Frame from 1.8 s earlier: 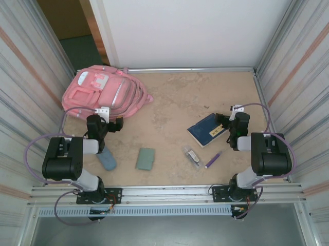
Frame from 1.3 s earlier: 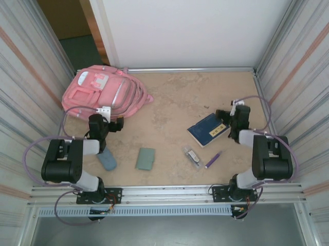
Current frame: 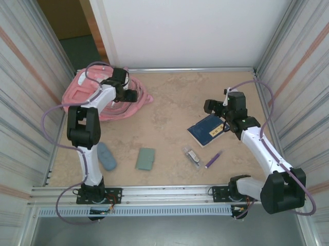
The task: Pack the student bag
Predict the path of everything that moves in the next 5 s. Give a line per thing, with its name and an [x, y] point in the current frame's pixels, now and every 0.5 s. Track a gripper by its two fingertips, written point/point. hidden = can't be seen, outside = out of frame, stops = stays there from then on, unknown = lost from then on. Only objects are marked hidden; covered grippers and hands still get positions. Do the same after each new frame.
pink backpack: [105, 93] [106, 92] [127, 94] [134, 94] [136, 94] [148, 94] [160, 94] [169, 96] [172, 97] stops
robot's left gripper: [120, 96]/[134, 97] [129, 94]/[129, 94] [155, 93]/[155, 93] [151, 94]/[159, 100] [117, 122]/[131, 119] [120, 121]/[132, 115] [128, 105]/[139, 99] [128, 99]/[138, 94] [170, 111]/[181, 115] [172, 103]/[182, 114] [173, 102]/[181, 114]
robot's right gripper: [210, 102]/[228, 105] [208, 105]/[225, 108] [205, 102]/[221, 105] [186, 99]/[199, 102] [166, 95]/[174, 98] [171, 104]/[171, 104] [156, 121]/[158, 121] [172, 108]/[178, 110] [206, 103]/[214, 106] [208, 108]/[216, 111] [207, 108]/[216, 112]

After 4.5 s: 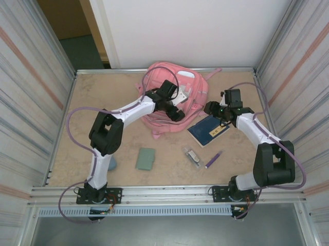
robot's left gripper: [172, 103]/[182, 115] [173, 102]/[181, 114] [176, 104]/[177, 106] [171, 94]/[172, 96] [170, 93]/[170, 94] [169, 92]/[170, 93] [169, 91]/[169, 93] [167, 91]/[168, 92] [167, 92]/[168, 93] [172, 95]/[172, 96] [173, 97]/[178, 102]
robot's right gripper: [208, 107]/[216, 111] [207, 108]/[216, 112] [205, 105]/[214, 107] [198, 107]/[202, 107] [196, 109]/[200, 109] [194, 106]/[199, 106] [194, 104]/[198, 103] [195, 104]/[195, 104] [190, 114]/[190, 114] [178, 121]/[179, 121] [178, 128]/[181, 129]

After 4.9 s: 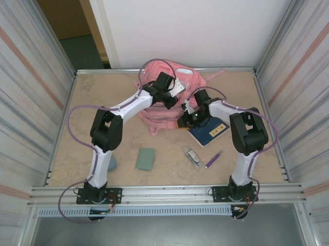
robot's left gripper: [174, 98]/[176, 99] [168, 95]/[177, 102] [153, 117]/[163, 122] [142, 123]/[152, 121] [147, 121]/[153, 119] [151, 120]/[154, 118] [151, 120]/[154, 119] [147, 119]/[151, 118] [156, 121]/[163, 120] [158, 123]/[159, 123] [155, 120]/[156, 120]
robot's right gripper: [177, 127]/[179, 127] [184, 122]/[189, 123] [178, 123]/[184, 122] [176, 120]/[180, 119] [174, 117]/[174, 117] [164, 116]/[164, 116] [157, 118]/[158, 118] [161, 121]/[165, 121] [177, 109]/[183, 110] [174, 112]/[179, 112] [171, 115]/[178, 116]

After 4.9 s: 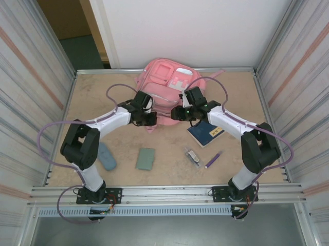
pink backpack: [170, 92] [172, 92] [173, 92] [173, 91] [173, 92] [173, 93] [168, 92] [165, 91] [162, 93] [159, 95] [159, 96]
robot's left gripper: [155, 121]/[156, 121] [166, 120]/[166, 120] [162, 121]/[162, 121] [154, 113]/[155, 113] [174, 119]/[174, 119] [178, 121]/[178, 121] [147, 112]/[147, 112] [137, 105]/[137, 105] [120, 107]/[126, 105] [118, 108]/[127, 105] [131, 110]/[141, 109]
robot's right gripper: [173, 114]/[179, 114] [170, 116]/[177, 123] [177, 116]/[178, 117] [185, 109]/[186, 111] [196, 105]/[202, 112] [186, 112]/[189, 117] [186, 109]/[186, 109] [185, 104]/[185, 104] [174, 110]/[175, 112] [159, 118]/[163, 121] [171, 97]/[176, 103]

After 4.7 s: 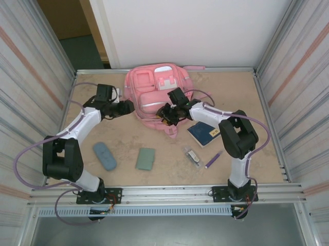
dark blue book: [208, 130] [208, 130] [208, 130] [208, 130] [208, 130] [208, 130] [207, 131] [203, 134] [199, 136] [187, 115] [174, 95]
robot's left gripper: [124, 110]/[133, 107] [146, 108]/[157, 114] [169, 112]/[174, 126] [182, 116]/[187, 130] [194, 118]/[201, 129] [196, 123]/[205, 130] [194, 126]/[204, 130] [193, 131]/[202, 131] [197, 136]/[200, 136] [196, 130]/[198, 129] [175, 96]/[177, 96]
robot's right gripper: [158, 115]/[163, 119] [185, 92]/[190, 98] [209, 101]/[219, 105] [227, 118]/[243, 129] [222, 127]/[230, 135] [219, 133]/[222, 136] [220, 135]/[221, 136] [214, 135]/[214, 135] [211, 134]/[211, 134] [211, 126]/[215, 129] [199, 109]/[205, 108]

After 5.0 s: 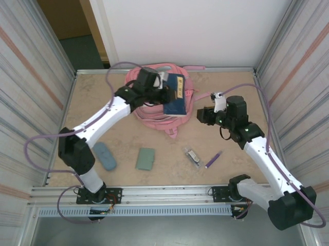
pink backpack: [159, 96] [159, 96] [159, 96] [159, 96] [159, 96] [160, 95] [162, 96] [165, 99] [168, 101] stops
dark blue book: [174, 95] [162, 104] [151, 112] [160, 108] [183, 96] [195, 93] [183, 112] [169, 123] [166, 113] hidden hidden
robot's left gripper: [174, 96]/[176, 96] [146, 102]/[147, 100] [143, 113]/[144, 111] [138, 108]/[145, 98] [139, 110]/[148, 103] [143, 113]/[151, 107] [147, 103]/[147, 103] [151, 92]/[151, 92] [153, 89]/[153, 89] stops
robot's right gripper: [198, 109]/[205, 108] [161, 130]/[165, 117] [149, 120]/[151, 113] [163, 113]/[164, 112] [203, 100]/[204, 99] [210, 105]/[211, 103] [201, 118]/[202, 116] [181, 131]/[181, 129] [177, 115]/[177, 113] [168, 102]/[168, 101] [169, 92]/[169, 91]

